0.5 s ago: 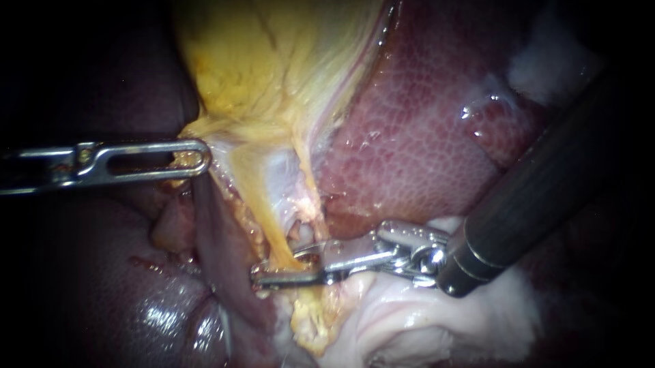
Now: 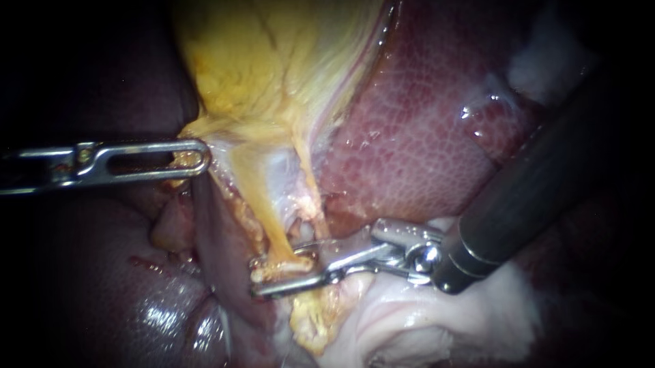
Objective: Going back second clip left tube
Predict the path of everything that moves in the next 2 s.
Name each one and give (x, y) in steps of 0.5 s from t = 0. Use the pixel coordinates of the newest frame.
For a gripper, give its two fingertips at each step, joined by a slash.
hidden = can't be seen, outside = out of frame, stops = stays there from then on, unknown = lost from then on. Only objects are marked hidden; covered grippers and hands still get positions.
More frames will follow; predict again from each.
left gripper: (210, 156)/(206, 160) (208, 157)/(204, 162) (209, 157)/(205, 162) (208, 159)/(204, 164) (221, 165)/(217, 168)
right gripper: (252, 261)/(252, 292) (261, 233)/(263, 278) (277, 229)/(274, 279) (345, 222)/(359, 274) (418, 173)/(431, 235)

